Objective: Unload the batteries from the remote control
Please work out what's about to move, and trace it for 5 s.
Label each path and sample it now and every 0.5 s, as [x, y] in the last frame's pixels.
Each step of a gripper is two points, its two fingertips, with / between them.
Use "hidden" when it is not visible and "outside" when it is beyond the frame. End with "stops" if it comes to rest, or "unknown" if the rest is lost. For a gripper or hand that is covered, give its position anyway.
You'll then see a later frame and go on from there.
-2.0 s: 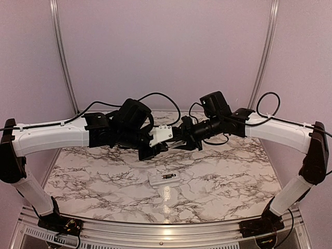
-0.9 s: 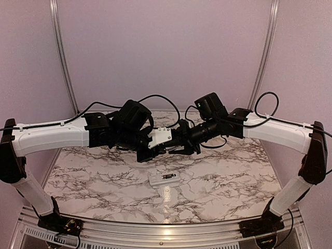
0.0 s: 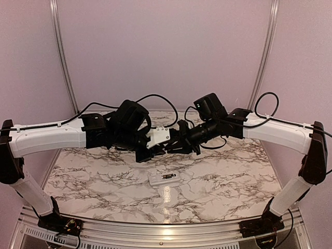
clear-handled screwdriver: [168, 149] [172, 147] [185, 152] [185, 161] [184, 162] [184, 163] [183, 164] [181, 166] [180, 167] stops
robot's left gripper: [164, 148]/[164, 153] [146, 127]/[158, 150] [132, 144]/[149, 152] [136, 173]/[151, 177] [142, 176]/[155, 178] [145, 182]/[158, 184] [146, 180]/[158, 182] [147, 180]/[159, 183] stops
robot's right gripper: [165, 149]/[167, 150] [173, 146]/[174, 148] [185, 152]/[187, 152] [185, 161]/[187, 161] [184, 163]/[186, 163] [183, 163]/[186, 163] [183, 163]/[185, 163] [181, 165]/[183, 165] [180, 168]/[182, 168] stops

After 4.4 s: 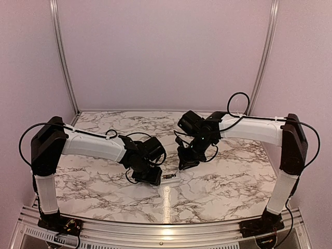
clear-handled screwdriver: [179, 169] [179, 169] [179, 169] [178, 169] [180, 170] [180, 172] [180, 173] [179, 171] [177, 167] [177, 159] [175, 143]
small black battery: [169, 178] [169, 178] [169, 178] [169, 178] [169, 178] [170, 191] [169, 200] [167, 202] stops
robot's left gripper: [148, 181]/[159, 184] [148, 182]/[159, 184] [149, 181]/[159, 184] [149, 181]/[159, 183] [149, 181]/[158, 184] [148, 181]/[158, 183] [148, 181]/[158, 183] [148, 181]/[158, 183] [147, 179]/[157, 183] [143, 164]/[161, 171] [136, 137]/[148, 155]
robot's right gripper: [180, 169]/[182, 169] [180, 168]/[182, 168] [179, 168]/[181, 167] [178, 169]/[180, 169] [179, 171]/[181, 171] [180, 172]/[181, 172] [180, 174]/[182, 174] [179, 172]/[181, 172] [178, 170]/[179, 170] [178, 163]/[179, 163] [176, 143]/[177, 143]

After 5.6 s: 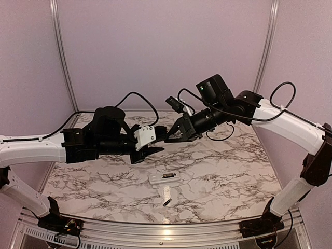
clear-handled screwdriver: [165, 140] [168, 140] [168, 139] [168, 139] [168, 140] [167, 141] [166, 142] [167, 143] [174, 146] [184, 151] [190, 155]
robot's left gripper: [162, 140]/[163, 149] [167, 144]/[167, 146] [166, 144]/[167, 145] [165, 143]/[166, 144] [165, 143]/[166, 144] [165, 144]/[165, 145] [164, 145]/[165, 146] [164, 142]/[166, 150] [146, 134]/[158, 159] [136, 143]/[150, 164] [141, 160]/[150, 179]
robot's right gripper: [165, 140]/[166, 140] [166, 137]/[169, 138] [165, 131]/[169, 133] [166, 135]/[170, 138] [165, 138]/[168, 140] [162, 143]/[164, 144] [162, 142]/[165, 143] [163, 143]/[164, 143] [172, 145]/[173, 145] [186, 151]/[188, 151] [190, 154]/[191, 154]

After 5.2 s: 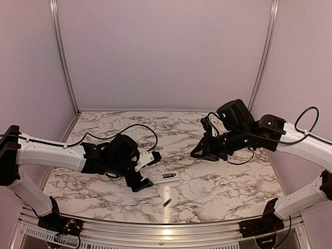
clear-handled screwdriver: [191, 156] [199, 157] [205, 159] [205, 159] [201, 160] [197, 160] [195, 162] [186, 165] [174, 174] [172, 178] [172, 181]
white remote control: [164, 178] [164, 178] [164, 178] [163, 178] [160, 182] [160, 186] [162, 191] stops
small black battery: [168, 175] [168, 175] [168, 175] [167, 174] [162, 177] [162, 180] [163, 184] stops
robot's left gripper: [145, 166]/[152, 184] [155, 170]/[161, 186] [157, 171]/[161, 183] [158, 175]/[161, 184] [149, 181]/[155, 189] [149, 187]/[159, 192] [152, 188]/[167, 194] [146, 167]/[160, 171] [144, 179]/[152, 181] [149, 181]/[156, 182] [146, 182]/[154, 183]
robot's right gripper: [192, 154]/[193, 155] [204, 156]/[205, 157] [205, 157]/[207, 158] [204, 158]/[206, 159] [200, 157]/[202, 158] [196, 159]/[198, 159] [194, 161]/[196, 161] [187, 162]/[189, 163] [170, 171]/[172, 172] [176, 179]/[178, 180] [174, 177]/[176, 179]

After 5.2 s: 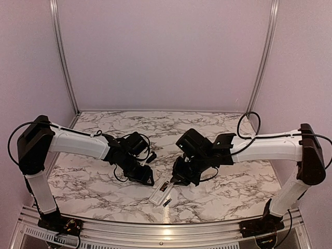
clear-handled screwdriver: [172, 182] [171, 184] [170, 183] [170, 183] [169, 183] [168, 183] [167, 183] [165, 183] [163, 185] [166, 181] [171, 175]
small black battery: [163, 186] [163, 186] [163, 186] [164, 186] [163, 186] [161, 187] [160, 188] [158, 191] [148, 193] stops
robot's left gripper: [146, 183]/[153, 184] [147, 185]/[153, 187] [151, 185]/[156, 186] [155, 187]/[159, 188] [156, 188]/[159, 188] [156, 188]/[159, 188] [156, 188]/[159, 188] [156, 188]/[159, 188] [156, 188]/[159, 188] [155, 187]/[159, 188] [150, 164]/[159, 170]
robot's right gripper: [171, 181]/[173, 182] [171, 184]/[173, 185] [170, 183]/[172, 184] [170, 182]/[172, 183] [170, 181]/[171, 182] [168, 183]/[170, 184] [167, 184]/[169, 184] [165, 184]/[167, 185] [163, 184]/[165, 185] [163, 183]/[166, 184] [169, 175]/[171, 176]

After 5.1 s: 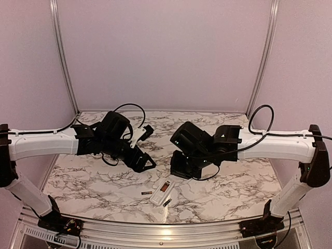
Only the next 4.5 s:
clear-handled screwdriver: [172, 173] [181, 165] [173, 158] [158, 161] [153, 157] [152, 152] [151, 151] [150, 152] [142, 157] [139, 162]
robot's left gripper: [143, 155]/[155, 166] [127, 140]/[141, 154] [123, 133]/[134, 149] [141, 139]/[146, 158] [148, 147]/[149, 162] [150, 157]/[150, 158] [151, 154]/[151, 156] [145, 162]/[145, 163] [137, 171]/[138, 171] [137, 173]/[138, 173]
robot's right gripper: [172, 172]/[174, 173] [181, 162]/[184, 163] [173, 157]/[175, 158] [158, 159]/[159, 159] [152, 153]/[153, 153] [150, 150]/[152, 151] [149, 143]/[159, 145] [178, 121]/[194, 127] [192, 126]/[209, 133] [196, 129]/[213, 137]

